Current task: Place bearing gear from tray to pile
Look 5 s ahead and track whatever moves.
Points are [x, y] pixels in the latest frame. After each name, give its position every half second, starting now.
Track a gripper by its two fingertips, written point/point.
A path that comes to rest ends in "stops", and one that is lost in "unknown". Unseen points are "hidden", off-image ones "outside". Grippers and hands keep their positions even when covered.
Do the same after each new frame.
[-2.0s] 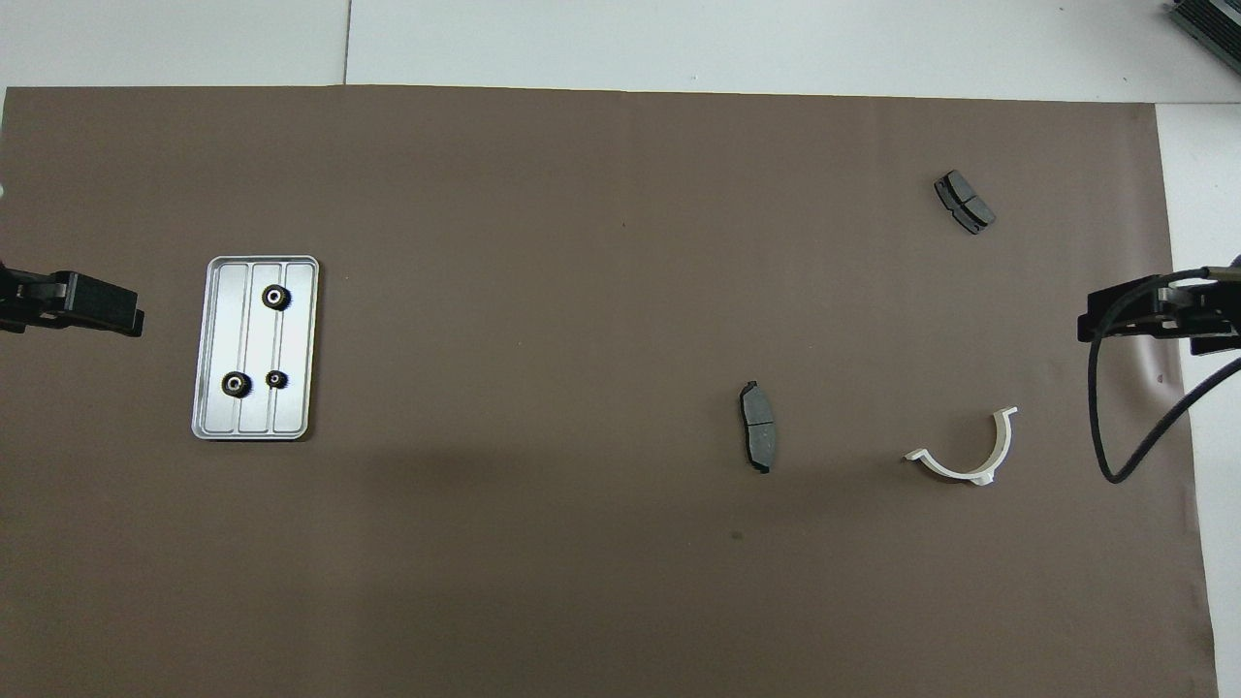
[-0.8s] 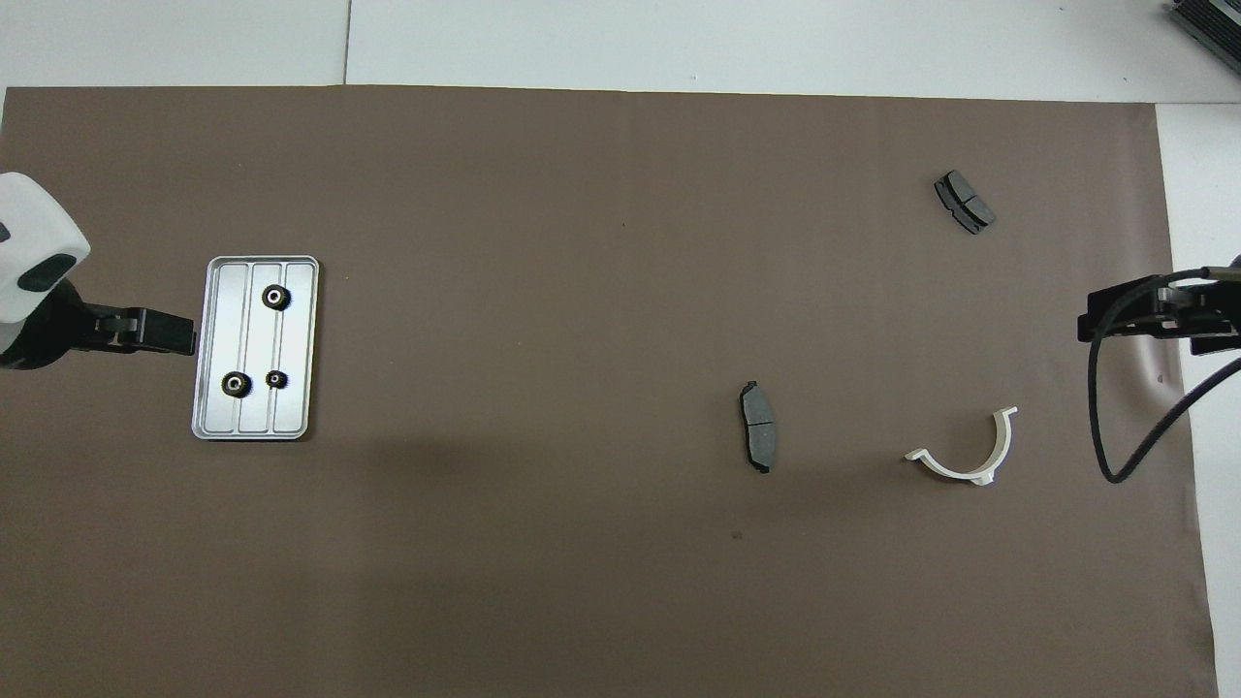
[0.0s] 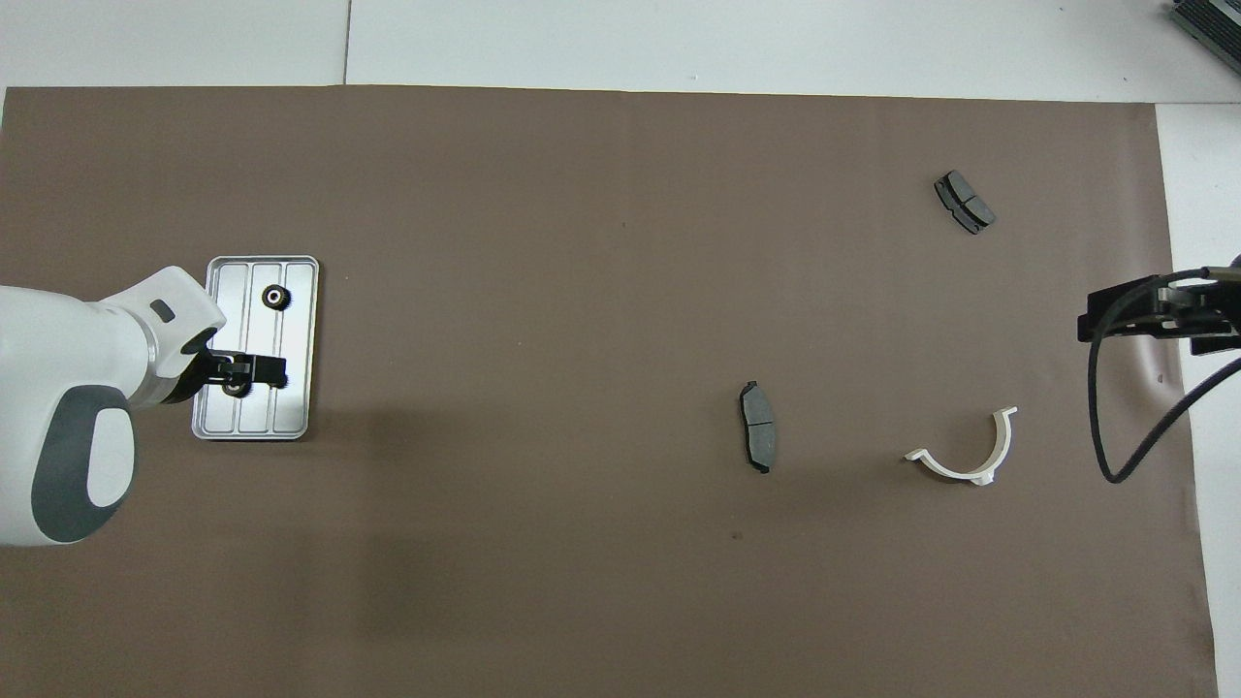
small black bearing gear: [277, 378] [277, 378] [277, 378] [277, 378] [277, 378] [277, 378] [276, 362] [359, 324] [502, 326] hidden hidden
robot's left gripper: [274, 366]/[197, 364] [285, 367]/[227, 365] [300, 370]/[245, 368] [291, 371]/[261, 370] [284, 374]/[253, 373] [287, 375]/[258, 375] [282, 358]/[264, 358] [369, 320]/[350, 318] [498, 320]/[479, 319] [582, 319]/[565, 319] [582, 289]/[564, 289]
robot's right gripper: [1195, 341]/[1089, 328] [1195, 341]/[1089, 328] [1195, 341]/[1089, 328] [1195, 341]/[1089, 328] [1195, 341]/[1089, 328] [1195, 341]/[1089, 328] [1195, 341]/[1089, 328] [1195, 341]/[1089, 329] [1195, 341]/[1089, 328] [1192, 334]/[1087, 322] [1144, 300]/[1045, 290]

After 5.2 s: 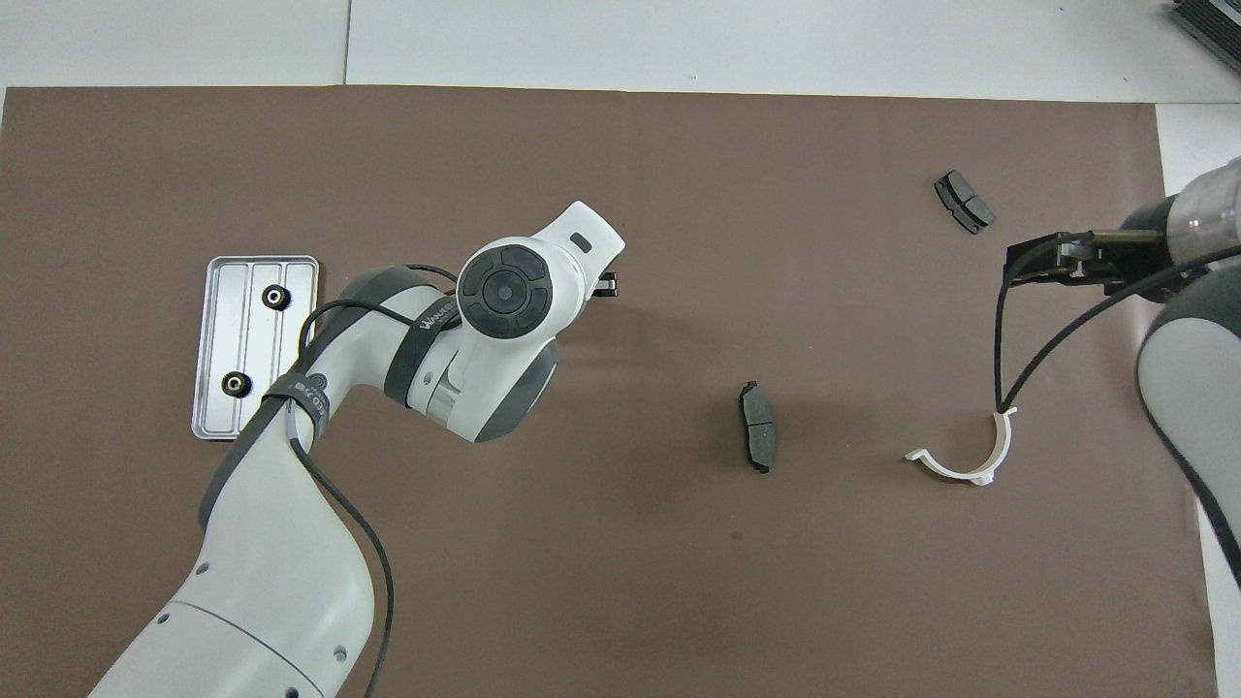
robot's left gripper: [575, 279]/[558, 280] [565, 270]/[549, 272] [569, 281]/[552, 283] [569, 274]/[517, 279] [462, 272]/[388, 274] [323, 297]/[245, 299] [247, 324]/[171, 327] [260, 351]/[187, 355] [255, 365]/[192, 371] [253, 373]/[209, 378] [246, 371]/[220, 374]
robot's right gripper: [1098, 278]/[1004, 271] [971, 244]/[891, 239] [915, 244]/[839, 236] [915, 244]/[839, 235] [804, 247]/[731, 236] [646, 258]/[579, 251] [593, 283]/[527, 286] [593, 275]/[546, 278] [583, 284]/[548, 286] stops

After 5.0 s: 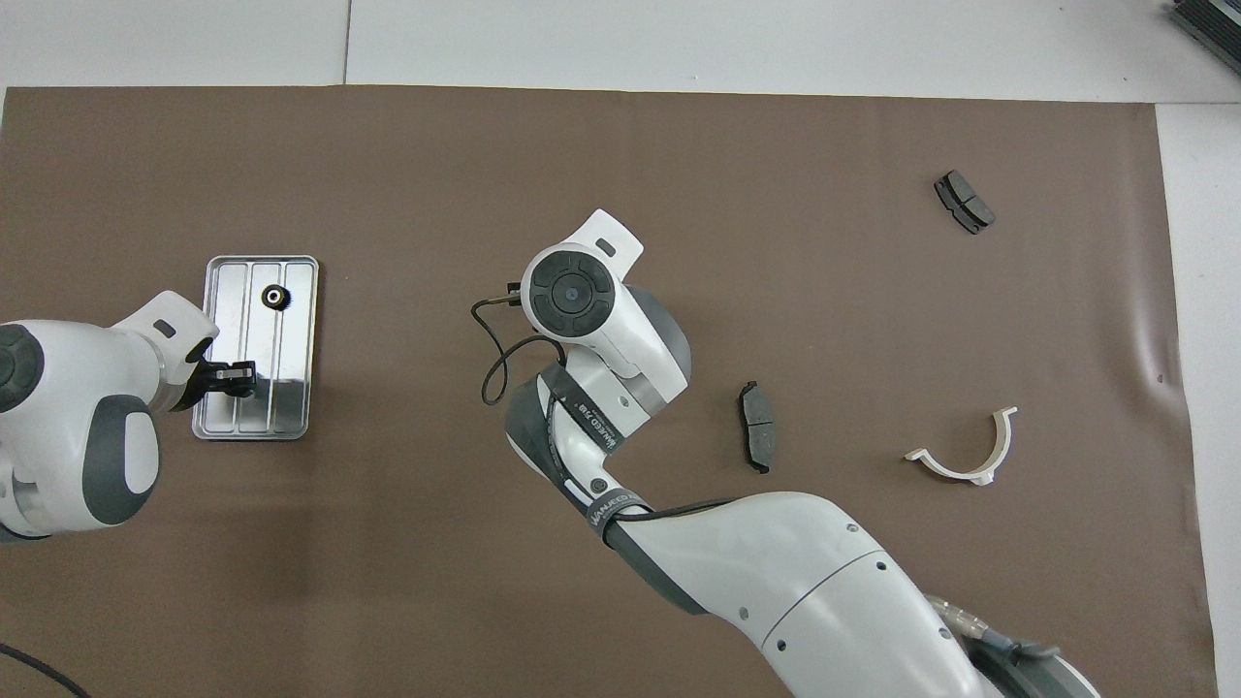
black bearing gear: [237, 384] [269, 306] [364, 269] [537, 248] hidden [556, 256] [556, 256] hidden hidden hidden hidden
robot's left gripper: [246, 370]/[220, 373] [281, 303]/[253, 302] [424, 262]/[398, 261] [530, 241]/[505, 241] [561, 244]/[535, 243] [554, 245]/[494, 245] [427, 257]/[356, 253] [317, 263]/[244, 267] [298, 283]/[232, 287] [287, 286]/[242, 290] [283, 289]/[258, 291]
robot's right gripper: [582, 285]/[555, 287] [591, 276]/[575, 277] [768, 194]/[750, 194] [889, 221]/[872, 221] [889, 250]/[873, 250] [908, 239]/[845, 241] [778, 238]/[706, 237] [648, 240]/[580, 239] [602, 263]/[537, 270] [596, 258]/[536, 269] [581, 254]/[549, 260]

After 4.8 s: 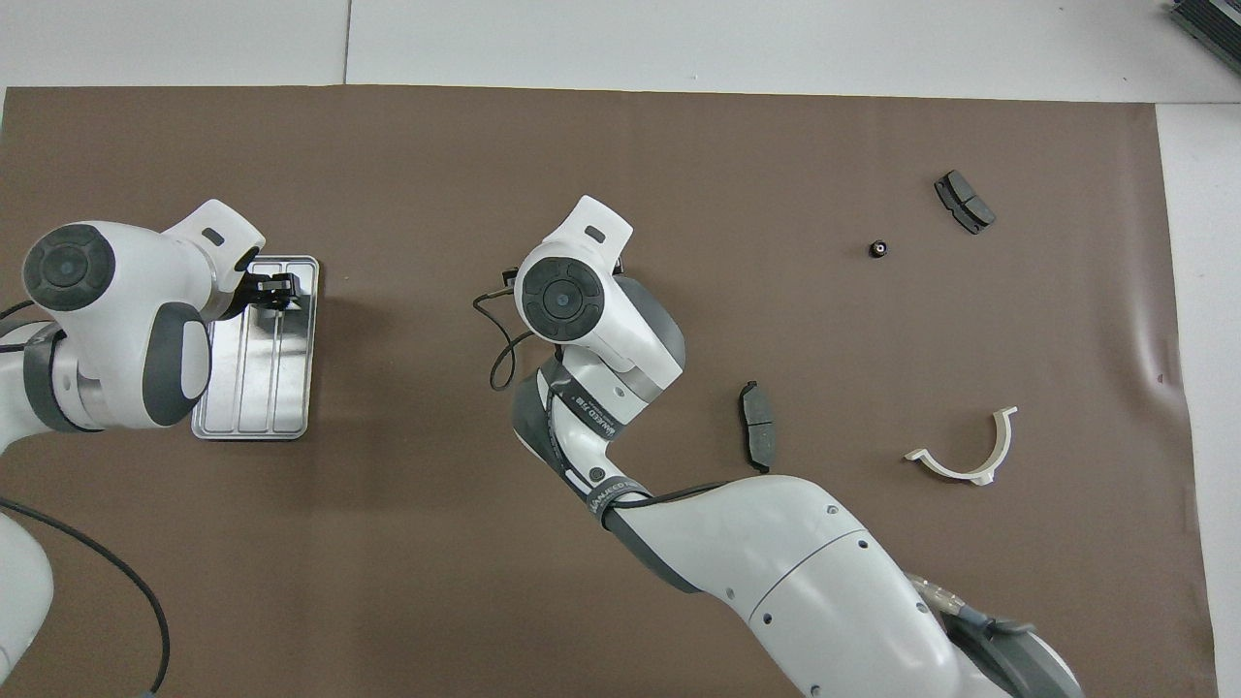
black bearing gear: [275, 297] [274, 288] [382, 235] [484, 231] [558, 242] stops
robot's left gripper: [288, 289]/[249, 292] [278, 269]/[252, 271] [382, 229]/[356, 227] [508, 225]/[483, 222] [550, 225]/[525, 222] [570, 219]/[506, 211] [443, 229]/[366, 229] [290, 282]/[202, 278] [149, 307]/[48, 298] [98, 305]/outside [102, 323]/outside
robot's right gripper: [585, 255]/[544, 263] [579, 252]/[556, 256] [667, 200]/[641, 202] [908, 239]/[880, 244] [970, 290]/[945, 296] [965, 303]/[941, 309] [979, 283]/[917, 298] [865, 231]/[789, 234] [670, 221]/[601, 226] [620, 227]/[552, 233] [589, 249]/[526, 263]

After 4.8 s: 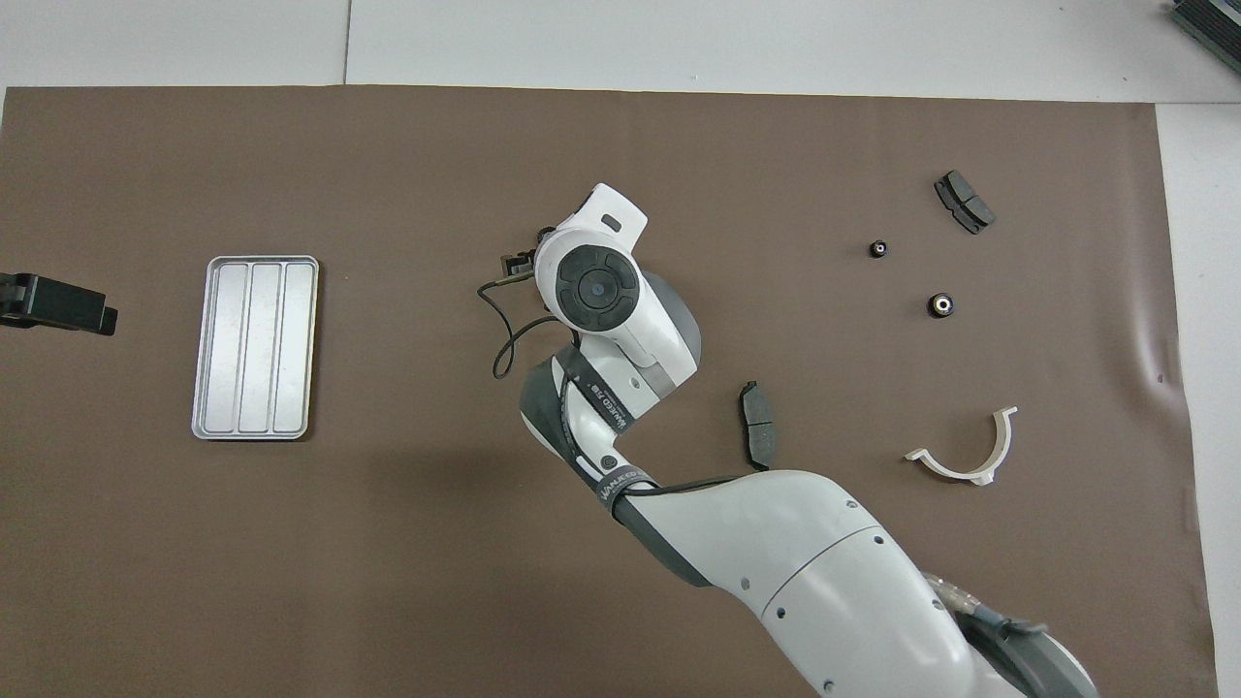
black bearing gear: [549, 239] [549, 239] hidden hidden hidden hidden hidden [847, 294] [876, 332] [875, 345] [875, 345]
robot's right gripper: [594, 246]/[530, 257] [588, 242]/[533, 256] [575, 235]/[532, 246] [574, 236]/[532, 247] [564, 237]/[542, 242] [613, 189]/[588, 193] [792, 204]/[766, 208] [882, 306]/[857, 310] [891, 334]/[867, 338] [908, 335]/[853, 340] [968, 283]/[889, 280]

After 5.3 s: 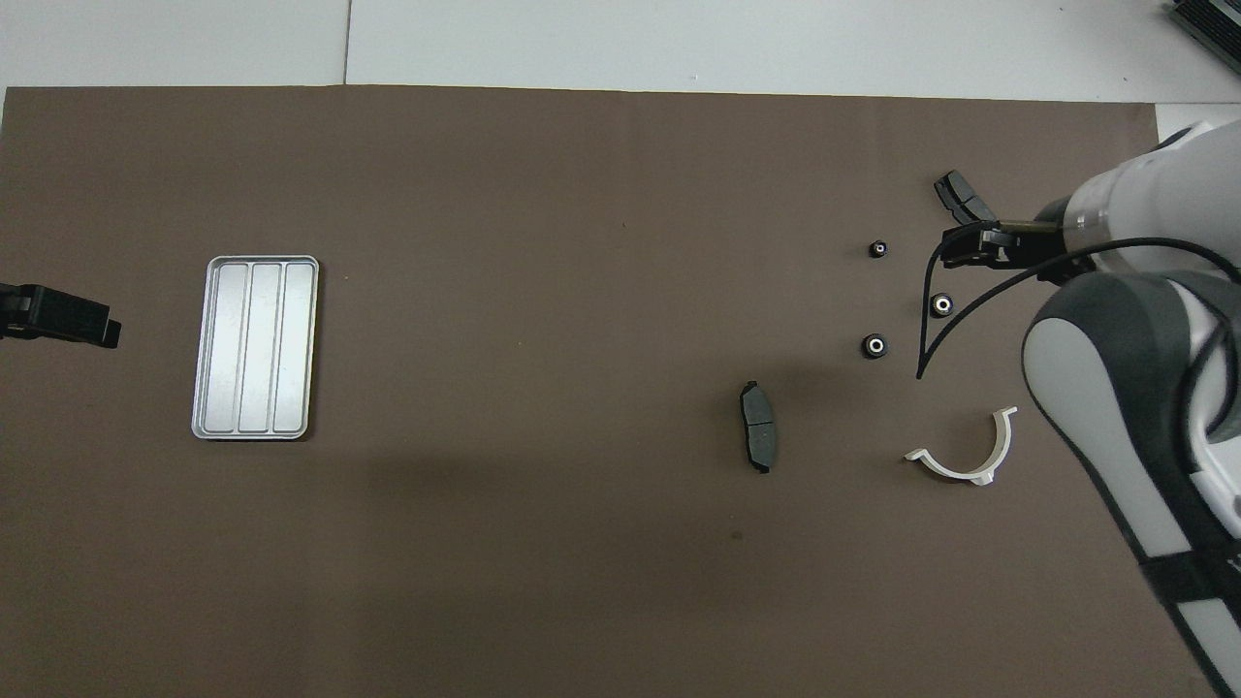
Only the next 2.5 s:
robot's right gripper: [1040, 269]/[954, 257] [1201, 333]/[1099, 321] [1196, 350]/[1093, 337] [1178, 346]/[1075, 336] [1158, 341]/[1055, 334] [1161, 340]/[1057, 334]

